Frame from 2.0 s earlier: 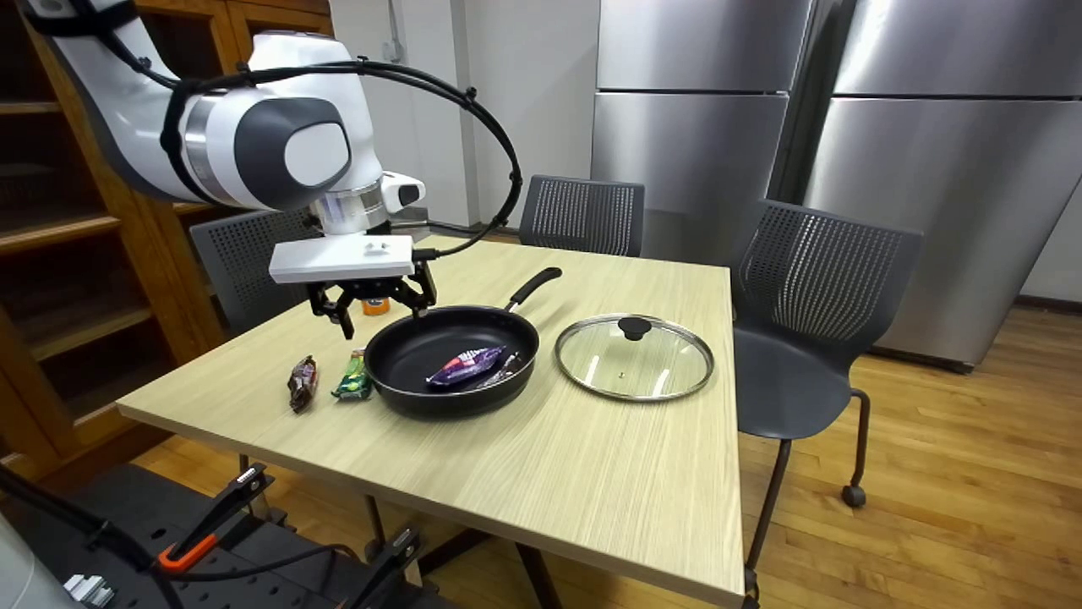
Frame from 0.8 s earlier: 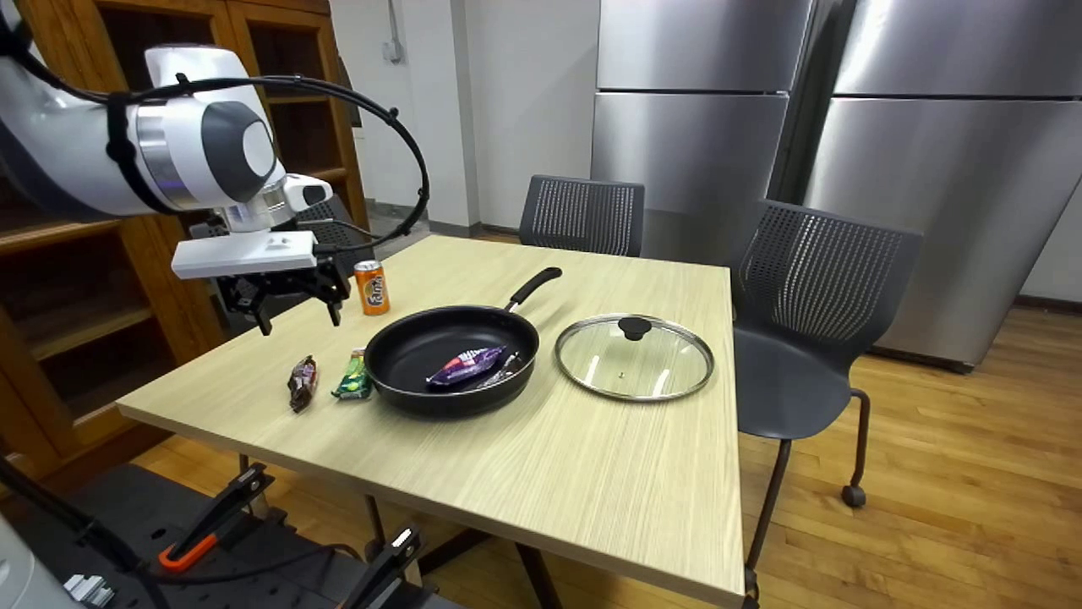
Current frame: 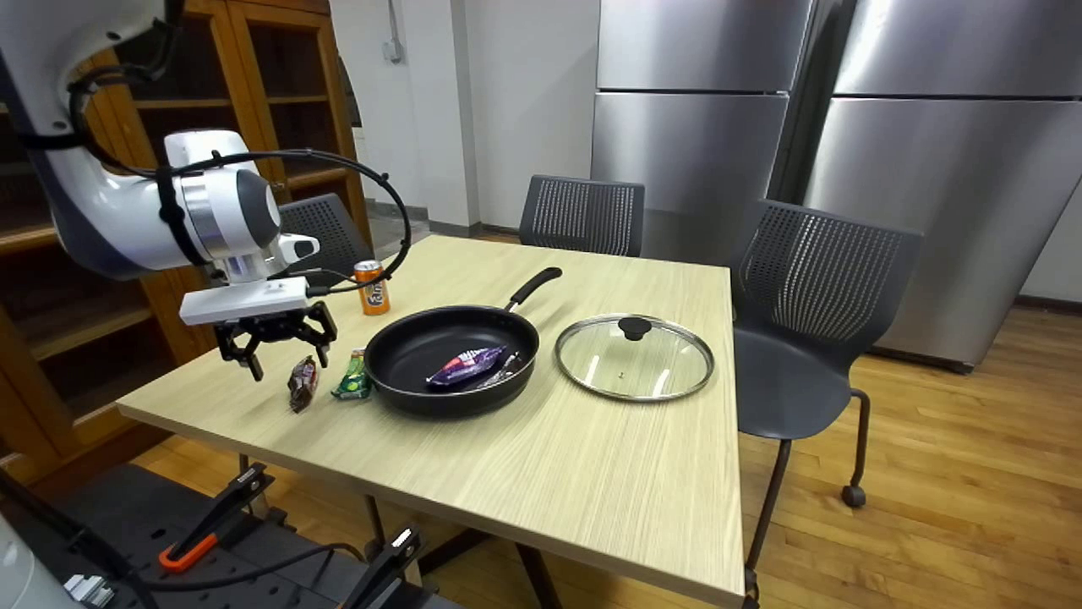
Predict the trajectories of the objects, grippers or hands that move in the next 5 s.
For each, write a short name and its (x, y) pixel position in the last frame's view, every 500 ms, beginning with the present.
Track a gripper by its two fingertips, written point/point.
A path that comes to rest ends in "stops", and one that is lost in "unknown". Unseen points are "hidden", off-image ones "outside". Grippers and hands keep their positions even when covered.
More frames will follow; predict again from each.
dark brown candy bar: (303, 384) (303, 384) (303, 384) (303, 384) (301, 383) (302, 364) (338, 326) (391, 300) (429, 303) (444, 321) (448, 334)
gripper: (322, 363)/(261, 376) (316, 381)/(256, 396) (323, 378)/(264, 394) (324, 371)/(268, 386) (313, 380)/(291, 386) (304, 369)/(297, 371) (342, 328)/(335, 329) (405, 298)/(399, 298) (436, 304)/(431, 303) (451, 326)/(446, 325) (450, 341)/(445, 339)

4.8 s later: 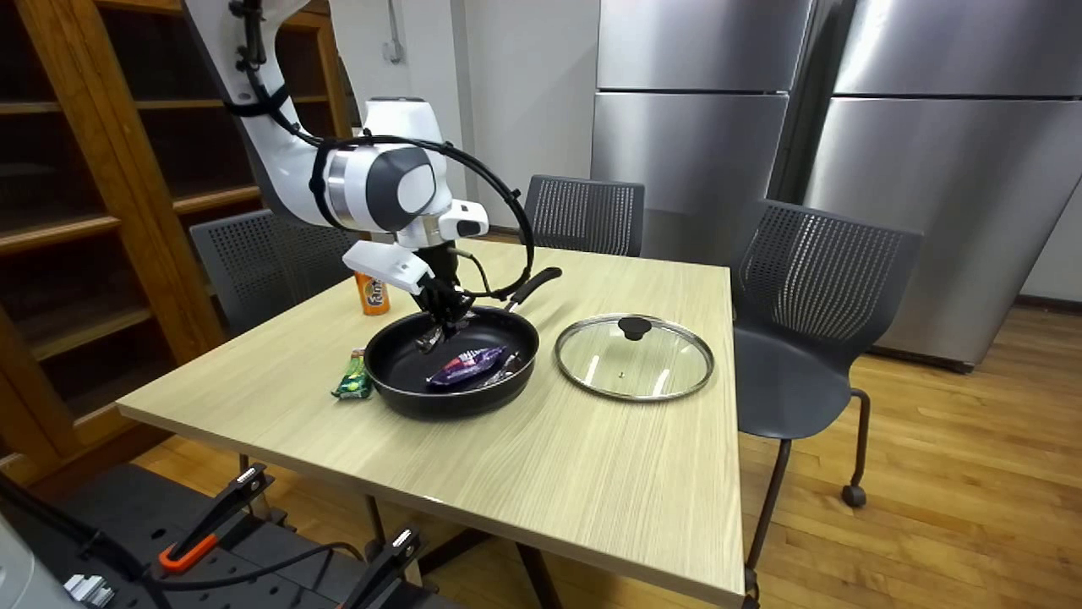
gripper: (450, 336)/(445, 334) (454, 343)/(445, 339) (464, 334)/(432, 323) (426, 335)/(380, 328) (389, 327)/(338, 332) (351, 326)/(297, 336) (341, 336)/(285, 347) (347, 349)/(292, 361) (359, 350)/(306, 362) (363, 357)/(311, 368) (367, 357)/(316, 366)

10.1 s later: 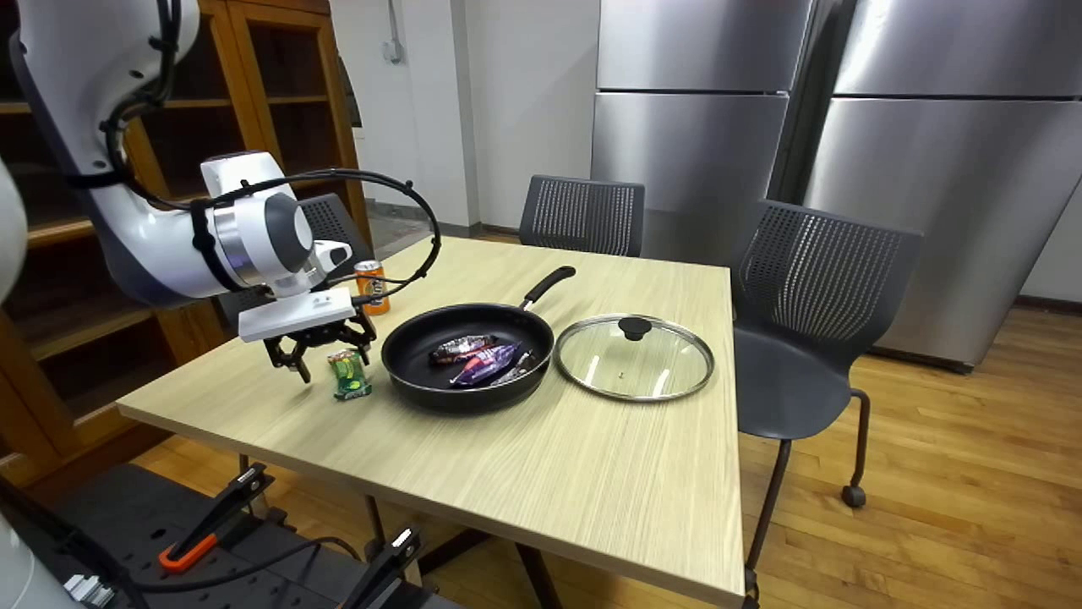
green snack packet: (348, 376) (348, 376) (348, 376) (348, 376) (343, 376) (340, 370) (347, 335) (390, 319) (416, 323) (438, 332) (460, 340)
gripper: (363, 361)/(309, 378) (364, 362)/(310, 380) (365, 363)/(311, 380) (364, 365)/(312, 381) (352, 374)/(330, 381) (352, 370)/(331, 377) (359, 336)/(338, 342) (405, 318)/(384, 318) (454, 320)/(435, 315) (474, 325)/(458, 317) (480, 339)/(466, 331)

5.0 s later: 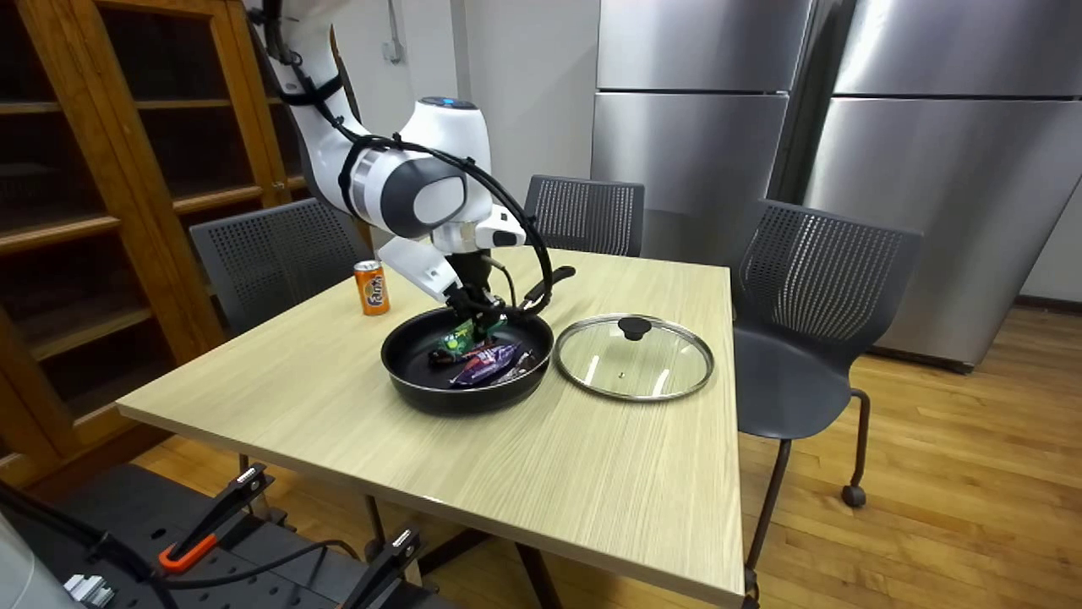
gripper: (480, 339)/(466, 331) (485, 346)/(462, 331) (477, 332)/(438, 314) (501, 305)/(456, 292) (532, 288)/(484, 276) (535, 288)/(488, 276) (587, 272)/(544, 255) (622, 281)/(584, 261) (642, 305)/(611, 283) (647, 326)/(620, 303) (648, 337)/(624, 315)

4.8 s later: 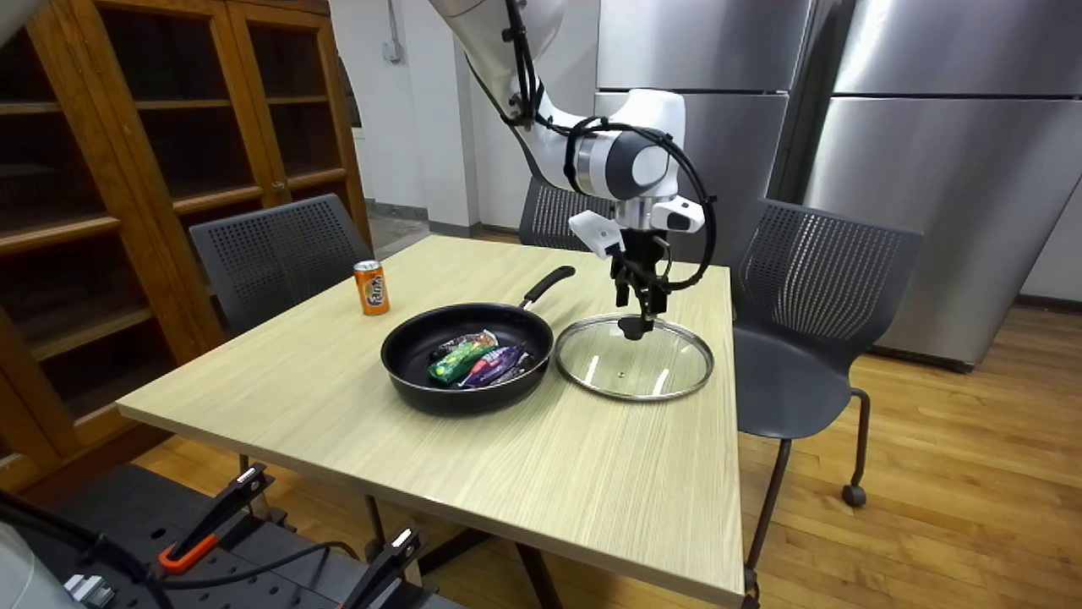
glass lid with black knob: (634, 357) (634, 357) (634, 357) (636, 358) (636, 354) (642, 333) (643, 316) (608, 312) (549, 326) (486, 334) (451, 326)
gripper: (648, 333)/(622, 311) (648, 344)/(624, 320) (647, 345)/(625, 323) (643, 344)/(627, 328) (642, 338)/(625, 322) (648, 317)/(628, 302) (653, 296)/(631, 283) (622, 289)/(596, 277) (559, 304)/(530, 295) (499, 307)/(468, 301) (465, 301)/(434, 295)

